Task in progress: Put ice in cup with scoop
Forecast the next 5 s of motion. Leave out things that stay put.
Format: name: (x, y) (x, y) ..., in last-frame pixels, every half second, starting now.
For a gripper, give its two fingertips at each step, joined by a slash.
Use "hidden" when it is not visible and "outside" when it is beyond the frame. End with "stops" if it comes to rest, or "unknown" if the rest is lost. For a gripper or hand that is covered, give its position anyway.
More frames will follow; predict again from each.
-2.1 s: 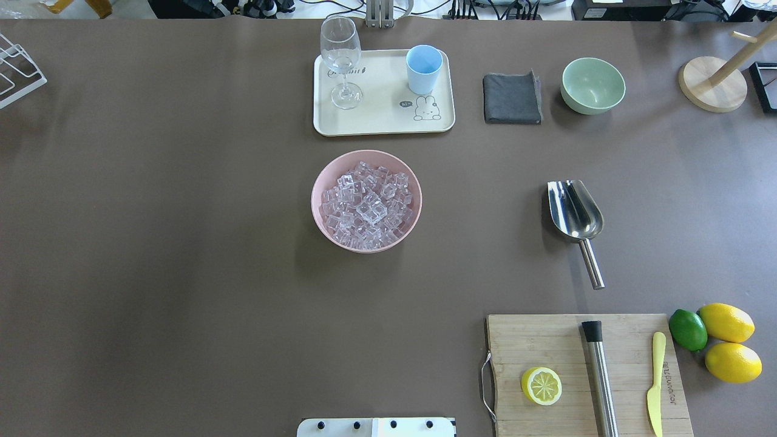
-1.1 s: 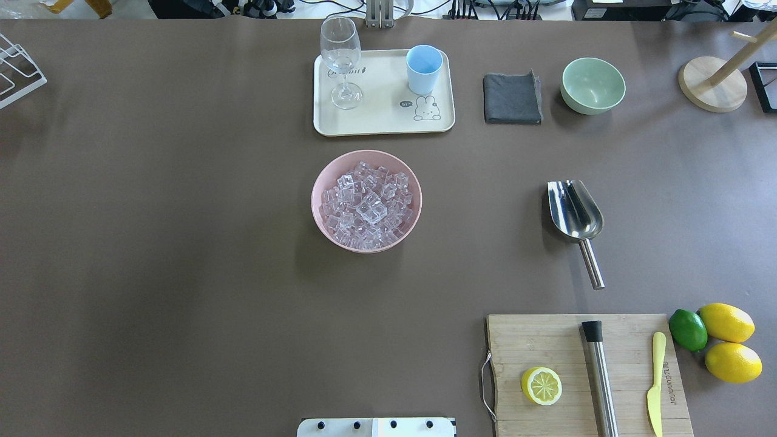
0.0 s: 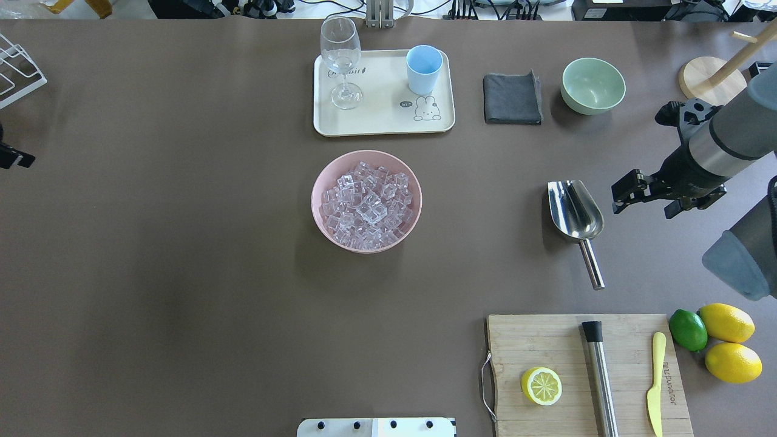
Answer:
metal scoop: (579, 223) (579, 223) (579, 223) (579, 223) (579, 223) (579, 223) (581, 224) (583, 224) (598, 221) (622, 195) (618, 176)
robot's left gripper: outside/(24, 160) (77, 138)/(98, 171) (129, 136)/(143, 173) (174, 127)/(180, 166) (188, 130)/(194, 170) (214, 147)/(217, 186) (252, 157)/(250, 199) (272, 154)/(269, 197) (284, 161)/(279, 203) (290, 167)/(287, 209) (305, 171)/(303, 214)
robot's right gripper: (616, 210)/(663, 214) (584, 228)/(629, 232) (565, 230)/(610, 236) (559, 249)/(602, 254) (567, 259)/(605, 260) (569, 260)/(597, 262) (571, 261)/(590, 262) (574, 262)/(585, 262) (592, 269)/(604, 267) (635, 241)/(646, 235) (657, 215)/(666, 207)

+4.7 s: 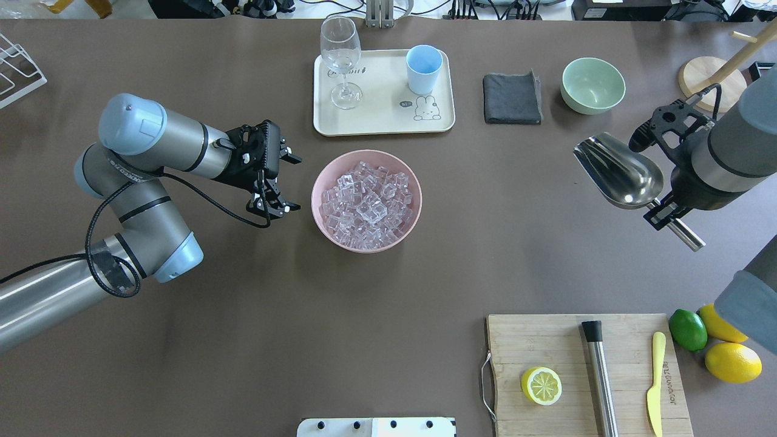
metal scoop: (630, 183) (612, 172) (591, 163) (552, 168) (513, 172) (476, 176) (459, 181) (445, 192) (437, 203) (430, 206) (428, 206)
robot's left gripper: (294, 168)/(291, 210) (307, 175)/(304, 217) stops
robot's right gripper: (647, 228)/(657, 221) (661, 212)/(669, 203) (636, 183)/(638, 172) (589, 174)/(590, 163) (544, 194)/(544, 183) (521, 188)/(522, 177) (504, 190)/(505, 179) (491, 199)/(493, 188) (482, 212)/(485, 202) (471, 214)/(474, 203) (469, 215)/(472, 204)

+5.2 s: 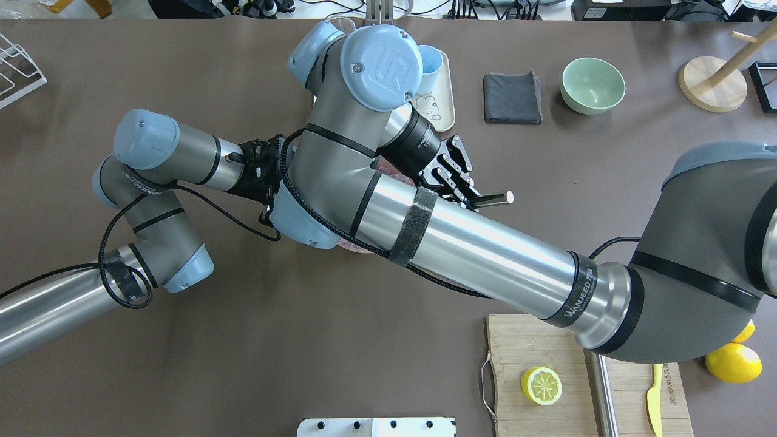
metal scoop: (431, 208) (426, 211) (419, 207) (420, 206) (422, 205) (406, 200) (394, 202) (389, 202) (385, 203) stops
robot's right gripper: (472, 216)/(475, 206) (468, 220)/(471, 209) (458, 217)/(462, 207) (460, 216)/(464, 205) (464, 215)/(467, 204) (449, 209)/(452, 199) (437, 211)/(441, 201) (433, 218)/(436, 207) (423, 216)/(427, 206) (421, 216)/(424, 205) (418, 213)/(421, 202)

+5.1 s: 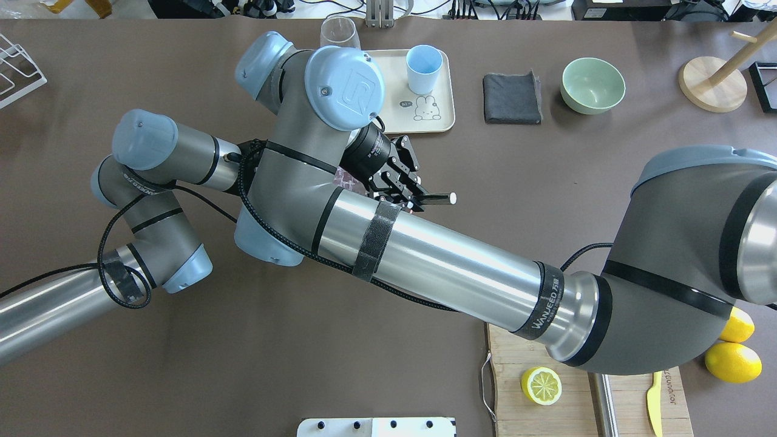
metal scoop: (379, 202) (387, 203) (396, 204) (399, 205) (389, 203) (381, 202) (379, 201) stops
robot's right gripper: (418, 213)/(421, 202) (424, 215)/(427, 204) (434, 218)/(437, 207) (439, 220)/(442, 210) (431, 218)/(434, 207) (422, 215)/(426, 205) (417, 214)/(420, 204) stops

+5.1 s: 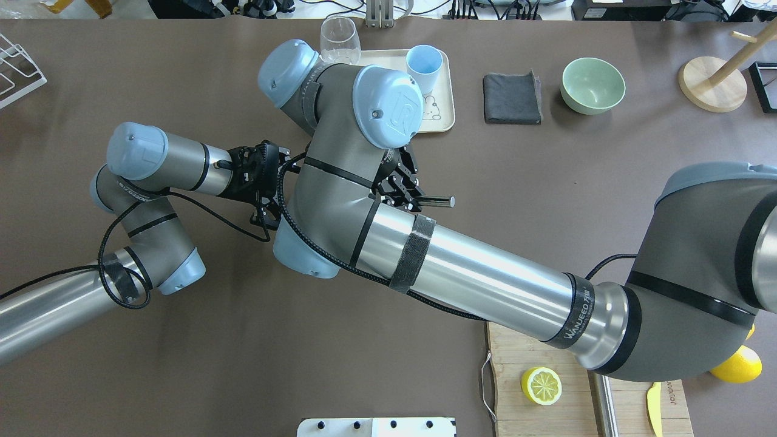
metal scoop: (375, 199) (369, 197) (362, 193) (363, 193) (372, 195) (394, 203) (418, 213) (426, 217) (396, 208) (388, 203) (403, 202)
robot's right gripper: (414, 213)/(417, 203) (409, 211)/(411, 200) (403, 208)/(405, 198) (400, 207)/(403, 196) (411, 211)/(413, 200) (429, 218)/(431, 207) (458, 223)/(458, 212) (471, 229)/(472, 217) (447, 221)/(449, 210) (429, 213)/(431, 202) (447, 211)/(449, 200)

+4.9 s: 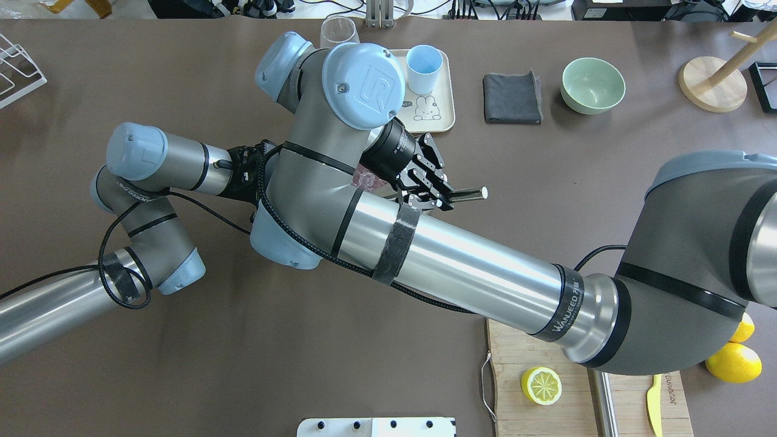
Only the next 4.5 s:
metal scoop: (404, 203) (394, 200) (383, 195) (375, 194) (370, 193) (368, 192) (363, 191) (360, 190) stops
robot's right gripper: (447, 211)/(449, 200) (439, 208)/(441, 197) (423, 202)/(426, 191) (416, 201)/(419, 190) (409, 199)/(412, 189) (404, 199)/(407, 188) (407, 201)/(410, 191) (398, 204)/(401, 194) stops

